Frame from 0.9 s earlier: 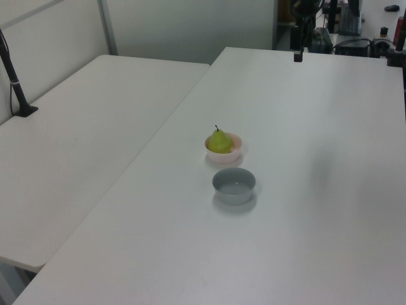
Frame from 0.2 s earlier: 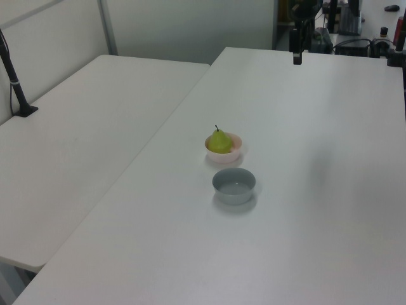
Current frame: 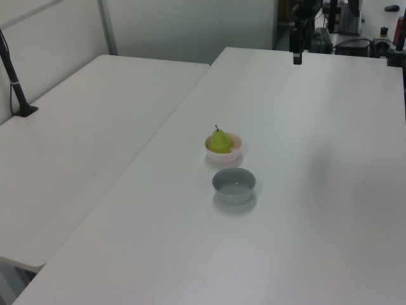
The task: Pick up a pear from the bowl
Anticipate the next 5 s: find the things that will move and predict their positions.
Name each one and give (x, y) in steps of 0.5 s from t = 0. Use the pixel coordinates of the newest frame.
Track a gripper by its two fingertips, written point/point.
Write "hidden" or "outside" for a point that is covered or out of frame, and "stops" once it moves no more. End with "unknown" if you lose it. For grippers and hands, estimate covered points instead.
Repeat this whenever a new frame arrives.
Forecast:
green pear: (220, 142) (220, 142) (220, 142) (220, 142) (220, 142) (220, 142) (219, 143) (218, 142) (217, 137) (218, 119) (229, 95)
gripper: (307, 50)/(298, 64) (284, 57)/(278, 71) (255, 86)/(251, 101) (234, 116)/(230, 132) (228, 128)/(224, 143) (223, 134)/(219, 148) (222, 135)/(219, 149) (222, 137)/(218, 150) (218, 132)/(215, 144) (223, 112)/(219, 124) (235, 87)/(229, 97)

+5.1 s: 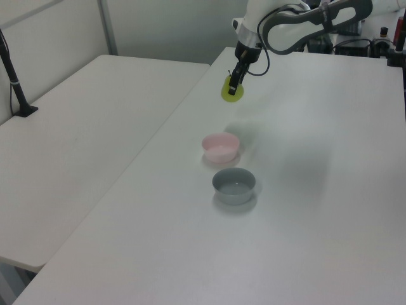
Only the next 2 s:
green pear: (232, 90) (229, 102) (229, 111) stops
gripper: (238, 85)/(232, 94) (235, 97)/(229, 106) (235, 103)/(229, 114) (245, 87)/(237, 101) (281, 62)/(273, 77)

